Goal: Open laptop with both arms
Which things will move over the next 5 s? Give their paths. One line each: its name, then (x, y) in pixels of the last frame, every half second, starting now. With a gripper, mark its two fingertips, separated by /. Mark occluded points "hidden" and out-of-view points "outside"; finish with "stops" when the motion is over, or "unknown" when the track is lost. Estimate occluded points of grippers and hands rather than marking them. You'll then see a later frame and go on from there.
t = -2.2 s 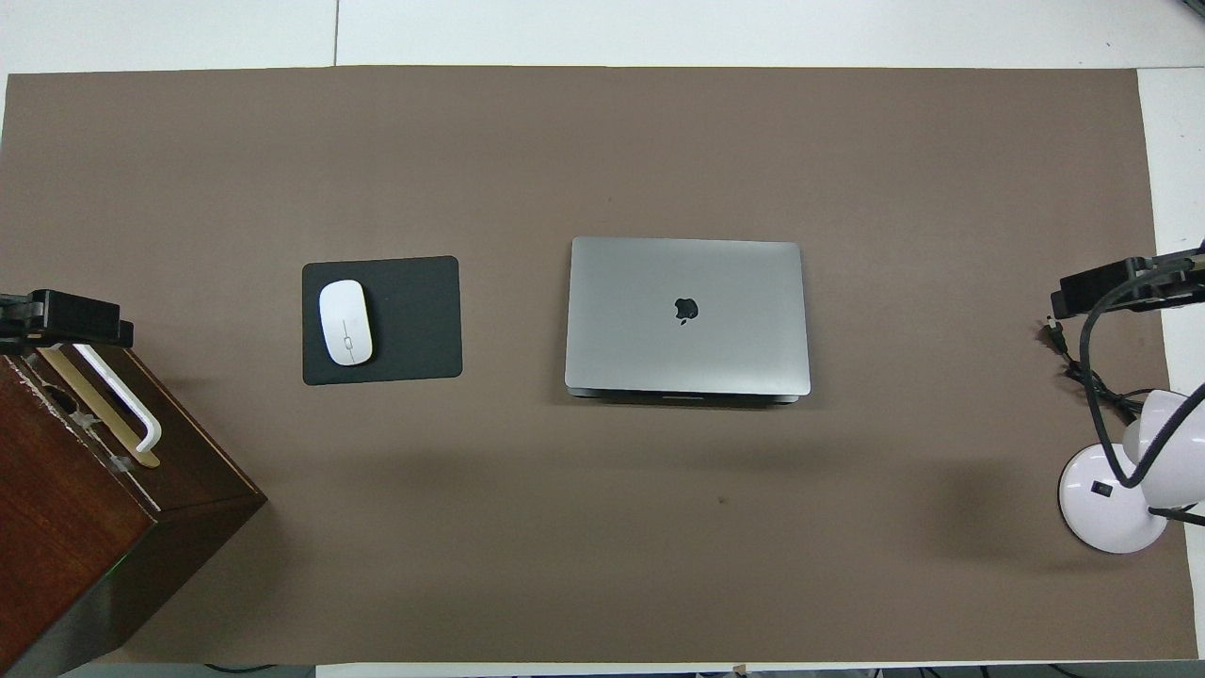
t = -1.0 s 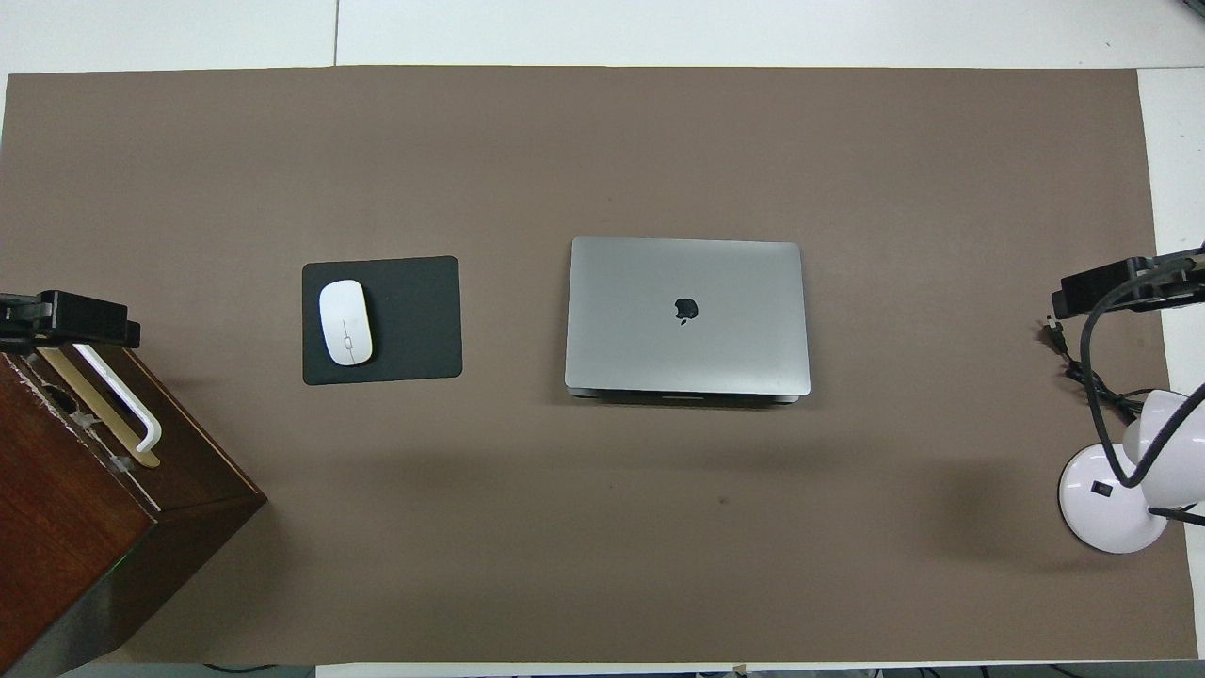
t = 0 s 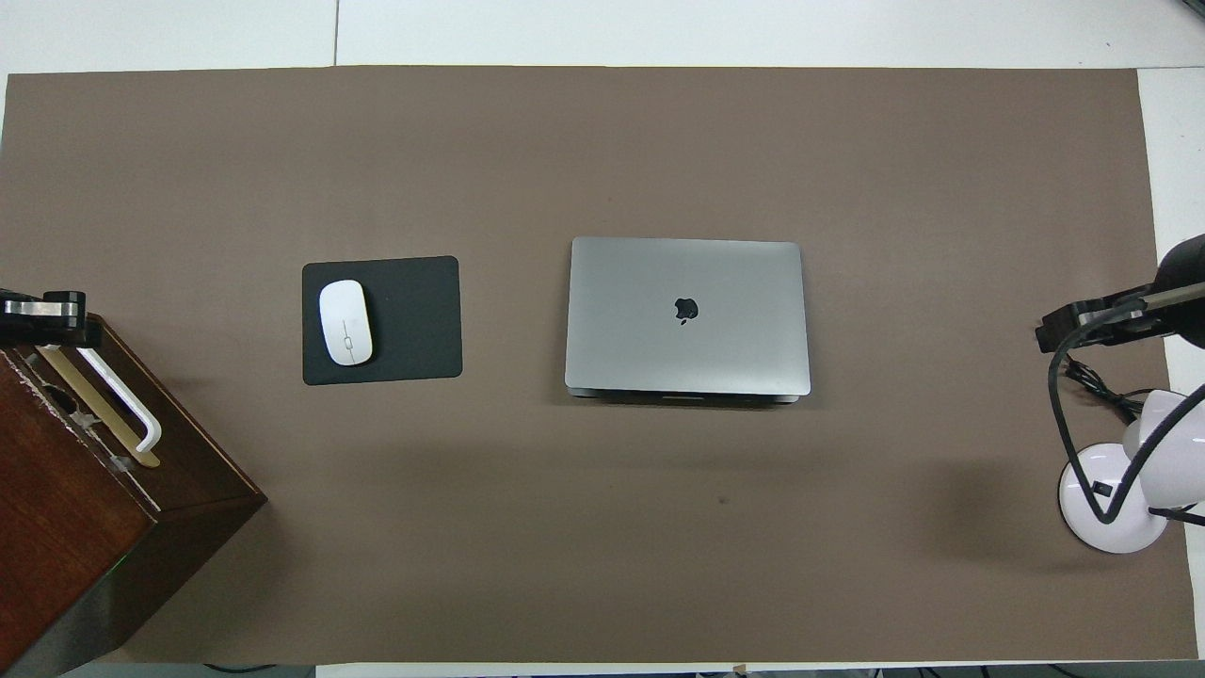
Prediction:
robot's left gripper: (89, 334)/(88, 335) (82, 290)/(81, 290) (122, 304)/(121, 304) (248, 354)/(248, 354) (365, 409)/(364, 409) (448, 426)/(447, 426) (480, 424)/(480, 424) (520, 413)/(519, 413) (537, 408)/(536, 408) (544, 406)/(543, 406) (560, 396)/(560, 396)
robot's right gripper: (1103, 329)/(1044, 338) (1005, 371)/(1004, 371) (945, 396)/(927, 395) (882, 413)/(832, 395) (837, 423)/(783, 377) (793, 422)/(742, 373) (768, 433)/(730, 379) (724, 451)/(689, 399) (723, 442)/(695, 391) (719, 434)/(693, 383) (718, 430)/(691, 379)

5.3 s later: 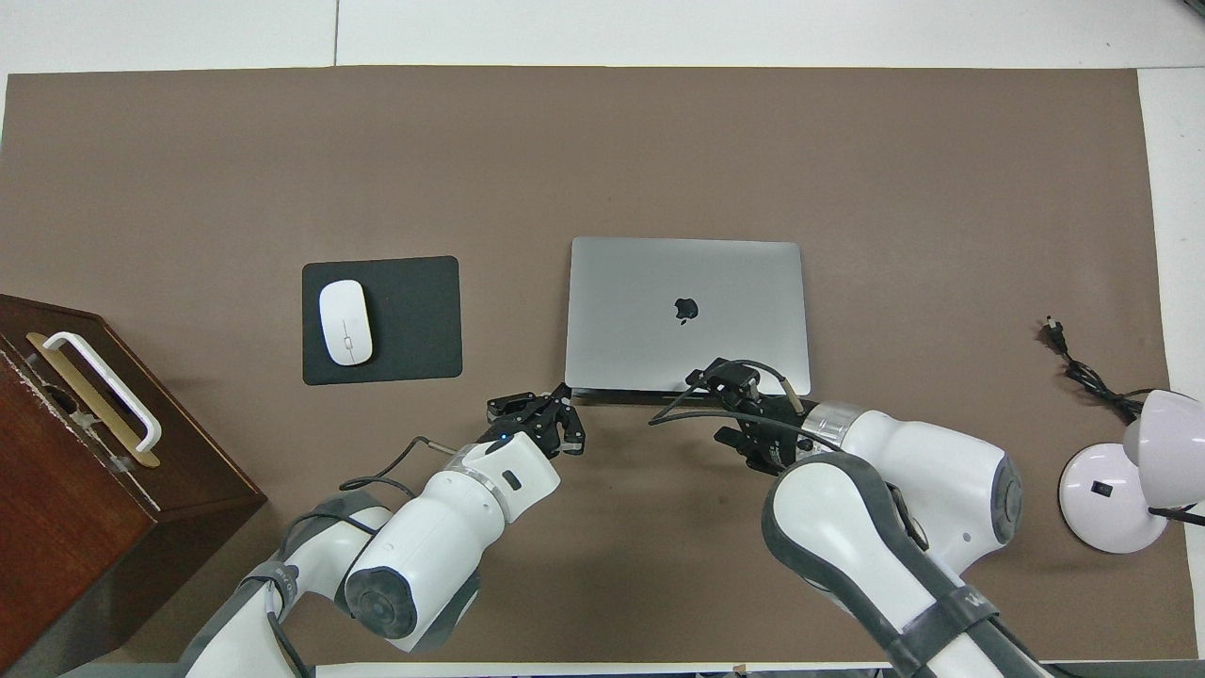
robot's right gripper: (717, 430)/(691, 378) (717, 429)/(691, 378) (717, 429)/(690, 377) (716, 427)/(689, 375) (711, 422)/(687, 369) (707, 415)/(683, 362) (700, 422)/(675, 369) (690, 431)/(664, 378) (682, 443)/(654, 391) (682, 421)/(654, 370) (688, 401)/(660, 351)

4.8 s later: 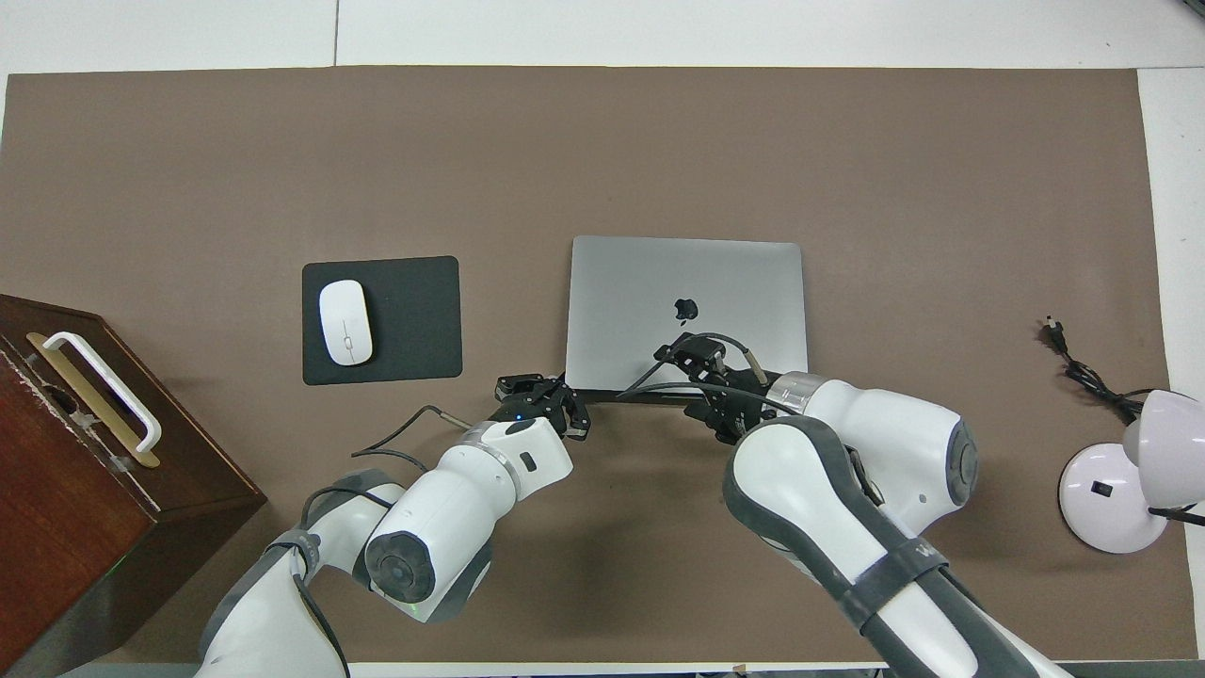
silver laptop: (687, 318) (687, 318) (687, 318) (687, 318) (688, 317) (690, 316) (691, 316) (691, 315) (691, 306) (691, 295) (691, 289)
robot's right gripper: (687, 405)/(660, 354) (687, 397)/(659, 346) (685, 396)/(655, 347) (679, 392)/(649, 344) (666, 347)/(636, 296) (661, 307)/(633, 253) (662, 274)/(635, 218) (667, 247)/(637, 191) (688, 222)/(656, 166) (689, 199)/(654, 143) (697, 185)/(662, 129)

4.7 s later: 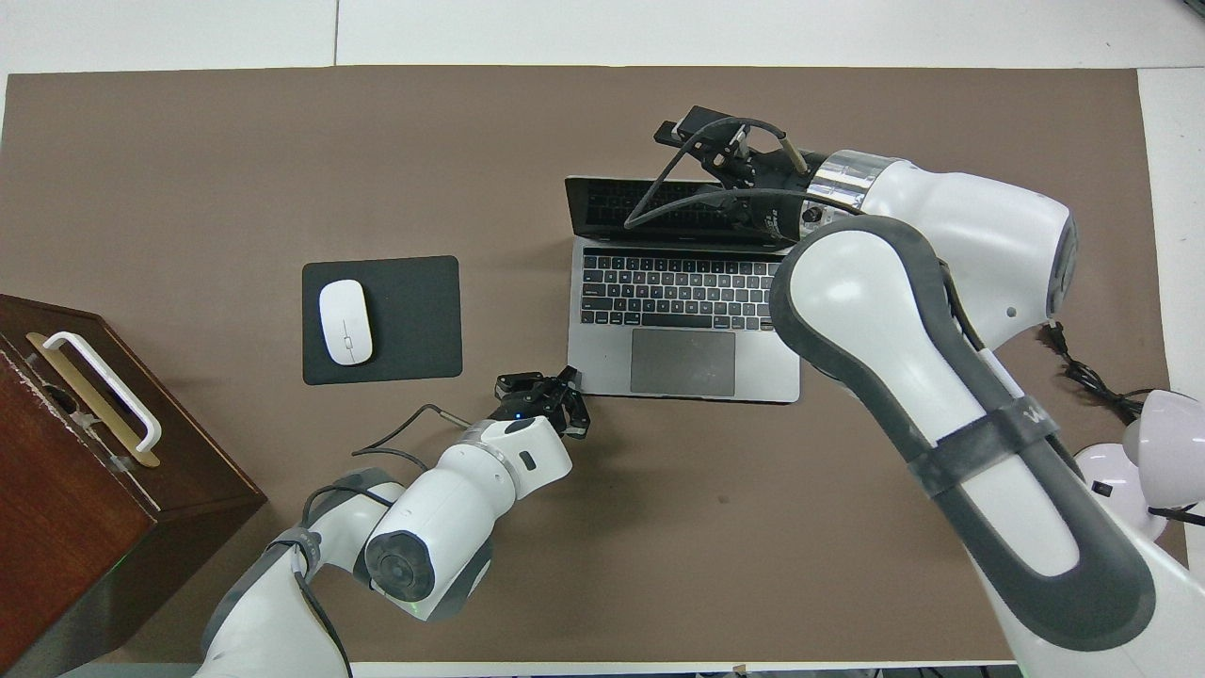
robot's left gripper: (573, 369)/(572, 369) (573, 369)/(572, 369) (573, 369)/(572, 369) (573, 369)/(572, 369) (572, 368)/(572, 368) (559, 356)/(558, 356) (549, 367)/(548, 367) (474, 386)/(474, 386) (365, 408)/(364, 408) (276, 423)/(275, 423) (148, 447)/(147, 447)
robot's right gripper: (697, 188)/(662, 133) (692, 186)/(656, 130) (698, 198)/(642, 163) (760, 243)/(687, 236) (818, 292)/(734, 301) (912, 336)/(816, 352) (1011, 379)/(904, 391) (1039, 427)/(931, 438) (1028, 421)/(924, 430) (1019, 387)/(919, 392) (1021, 336)/(925, 344)

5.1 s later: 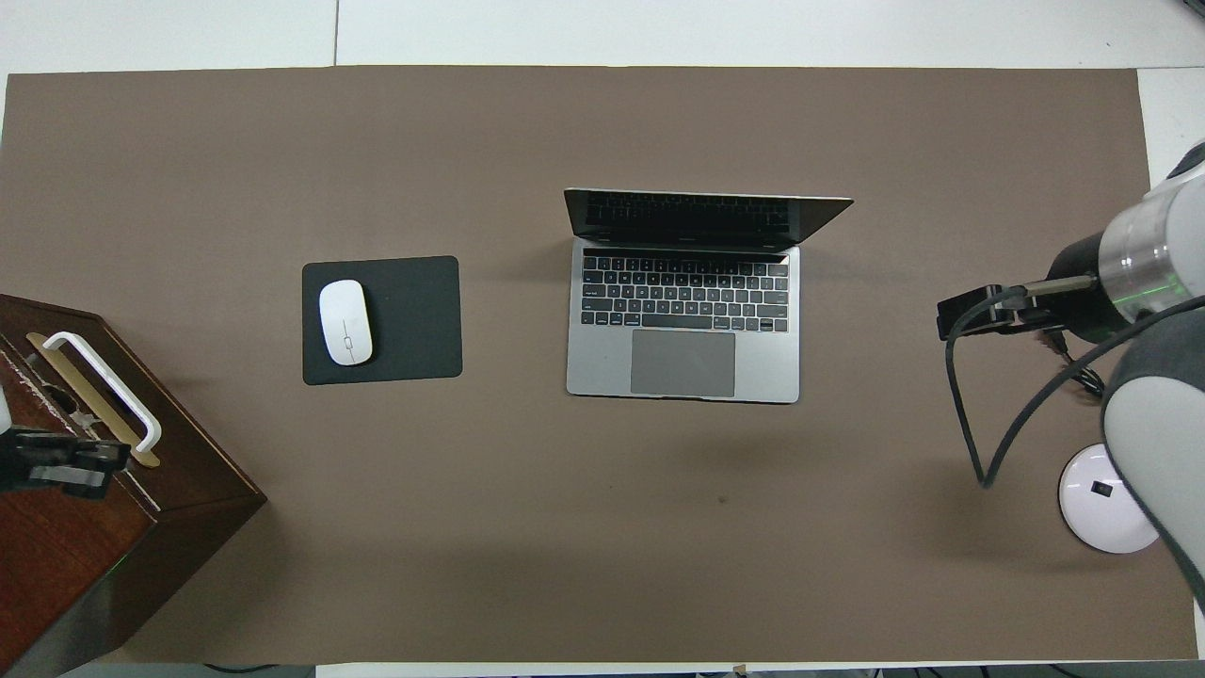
robot's left gripper: (118, 455)/(118, 455) (64, 470)/(38, 466) (61, 468)/outside (29, 444)/outside (24, 390)/outside (37, 371)/outside (31, 339)/outside stops
robot's right gripper: (1041, 321)/(945, 327) (1065, 312)/(969, 317) (1067, 318)/(971, 323) (1068, 318)/(972, 323) (1069, 318)/(973, 323) (1070, 312)/(974, 316) (1076, 311)/(979, 315) (1105, 310)/(1006, 310) (1133, 308)/(1031, 307) stops

